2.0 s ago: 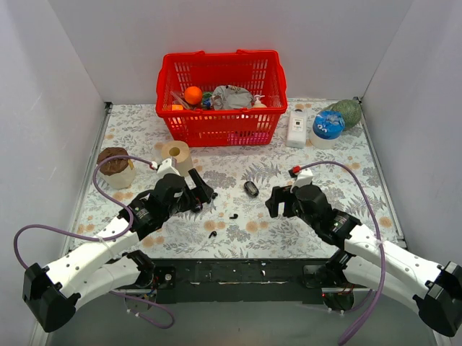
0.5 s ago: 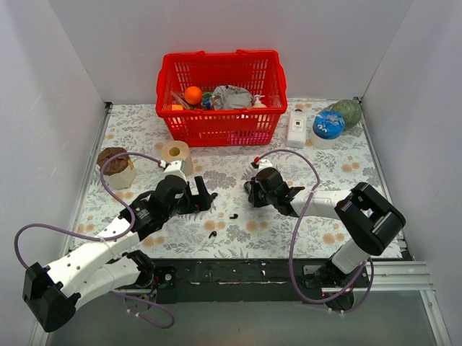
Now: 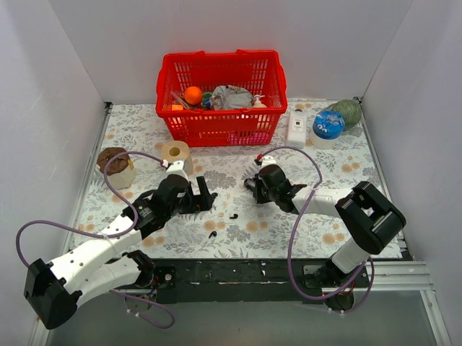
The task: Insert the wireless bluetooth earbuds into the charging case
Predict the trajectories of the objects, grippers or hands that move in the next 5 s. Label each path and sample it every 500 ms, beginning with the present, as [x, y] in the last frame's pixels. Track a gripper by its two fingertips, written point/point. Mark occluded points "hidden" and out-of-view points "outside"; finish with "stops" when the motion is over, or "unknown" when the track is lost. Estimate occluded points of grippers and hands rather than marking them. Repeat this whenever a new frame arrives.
black charging case: [250, 185] [252, 185] [252, 185] hidden hidden hidden hidden hidden hidden [234, 207] [234, 207]
robot's left gripper: [188, 201]/[213, 198] [209, 190]/[234, 189] [238, 176]/[262, 183] [235, 182]/[258, 191] [238, 180]/[260, 189] [238, 180]/[260, 190] [240, 180]/[259, 191] [240, 184]/[254, 192] [233, 187]/[246, 201] [232, 197]/[242, 217] [232, 197]/[242, 217]
robot's right gripper: [255, 193]/[255, 193] [273, 191]/[284, 189] [282, 198]/[292, 195] [283, 200]/[294, 197] [283, 202]/[294, 199] [283, 203]/[294, 200] [284, 202]/[294, 200] [284, 203]/[294, 201] [266, 187]/[285, 178] [243, 200]/[260, 188] [230, 206]/[247, 194]

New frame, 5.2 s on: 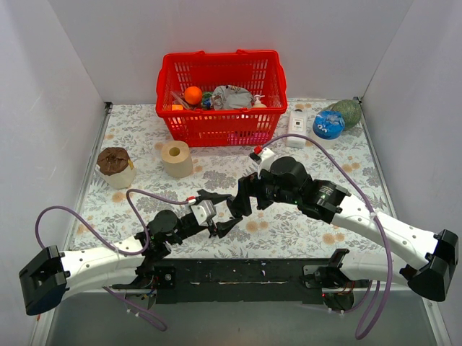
black charging case: [234, 207] [232, 206] [233, 206] [233, 205] [234, 204] [238, 199] [250, 193] [254, 194] [246, 201] [242, 203] hidden
robot's left gripper: [232, 197]/[242, 217] [230, 196]/[241, 216] [229, 196]/[240, 215] [229, 196]/[240, 216] [230, 196]/[241, 216] [228, 188]/[244, 211] [219, 184]/[240, 205] [234, 192]/[246, 219] [232, 185]/[239, 210] [239, 190]/[243, 214] [242, 193]/[244, 215]
robot's right gripper: [231, 205]/[249, 194] [233, 203]/[252, 193] [236, 200]/[253, 190] [235, 200]/[245, 194] [238, 198]/[240, 197] [243, 191]/[243, 191] [255, 183]/[255, 183] [257, 185]/[257, 185] [253, 190]/[253, 190] [247, 193]/[247, 193] [244, 194]/[244, 194]

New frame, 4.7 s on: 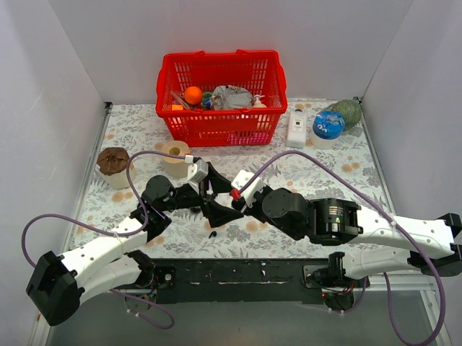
black charging case: [239, 204] hidden hidden hidden [231, 194] [225, 197] [221, 200] [213, 193] [194, 188] [189, 189] [184, 190]
robot's left gripper: [240, 189]/[243, 214] [243, 194]/[244, 215] [244, 200]/[244, 212] [244, 202]/[244, 208] [234, 198]/[236, 205] [230, 201]/[231, 209] [227, 203]/[228, 210] [217, 194]/[220, 201] [199, 189]/[203, 194] [192, 189]/[196, 194] [189, 190]/[193, 194]
robot's right gripper: [245, 194]/[245, 194] [242, 194]/[242, 194] [242, 195]/[242, 195] [239, 198]/[245, 189] [240, 197]/[251, 184] [232, 200]/[244, 186] [231, 196]/[244, 183] [243, 208]/[257, 191] [246, 223]/[252, 218] [216, 206]/[225, 202] [214, 197]/[216, 197]

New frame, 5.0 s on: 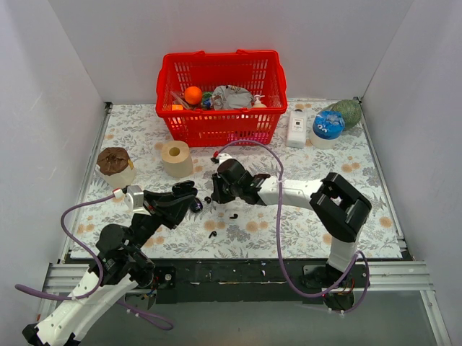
black charging case: [184, 190] [184, 190] [184, 190] [184, 190] [184, 190] [184, 190] [184, 190] [184, 190] [191, 188] [221, 193] [239, 199]
black earbud: [208, 200] [208, 200] [208, 200] [208, 200] [207, 200] hidden hidden [205, 200] [228, 184] [254, 190] [255, 205]
robot's left gripper: [189, 190]/[193, 194] [189, 190]/[193, 194] [189, 191]/[194, 195] [189, 191]/[193, 195] [188, 191]/[193, 195] [188, 191]/[193, 195] [189, 191]/[193, 195] [189, 191]/[193, 195] [190, 190]/[194, 194] [223, 198]/[225, 204] [242, 204]/[241, 212]
robot's right gripper: [214, 197]/[214, 197] [213, 200]/[213, 200] [209, 200]/[212, 199] [207, 200]/[214, 197] [208, 198]/[215, 195] [206, 197]/[213, 194] [205, 198]/[210, 196] [205, 198]/[205, 198] [227, 191]/[227, 191] [260, 182]/[260, 182] [259, 207]/[259, 207]

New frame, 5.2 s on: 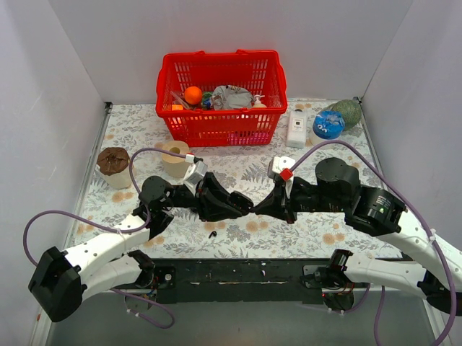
black charging case: [241, 201] [240, 203] [238, 205] [237, 203] [235, 201] [230, 198] [206, 201] stops
robot's left gripper: [243, 206]/[242, 213] [243, 209]/[241, 216] [243, 210]/[241, 217] [242, 210]/[240, 217] [240, 207]/[239, 214] [237, 203]/[236, 210] [211, 203]/[212, 211] [209, 203]/[211, 210] [204, 202]/[207, 210] [205, 202]/[208, 209] [207, 201]/[210, 208]
robot's right gripper: [255, 209]/[255, 209] [247, 210]/[247, 210] [245, 210]/[245, 210] [242, 210]/[242, 210] [243, 210]/[244, 205] [248, 209]/[252, 198] [247, 207]/[251, 203] [217, 198]/[220, 196] [218, 195]/[218, 195] [220, 188]/[220, 188] [221, 183]/[221, 183]

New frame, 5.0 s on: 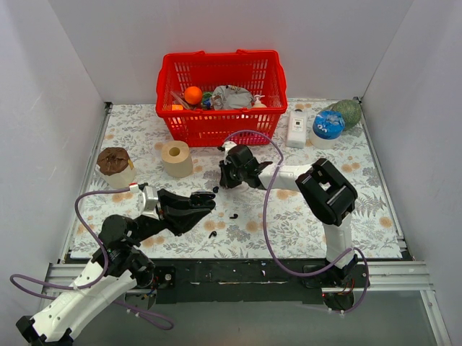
robot's right gripper: [221, 183]/[221, 183] [220, 189]/[220, 189] [215, 187]/[215, 187] [218, 183]/[224, 180] [203, 197]/[210, 191] [204, 197]/[211, 191] [204, 194]/[212, 188] [208, 190]/[215, 185] [211, 188]/[218, 183] [213, 185]/[221, 179] [218, 173]/[227, 168]

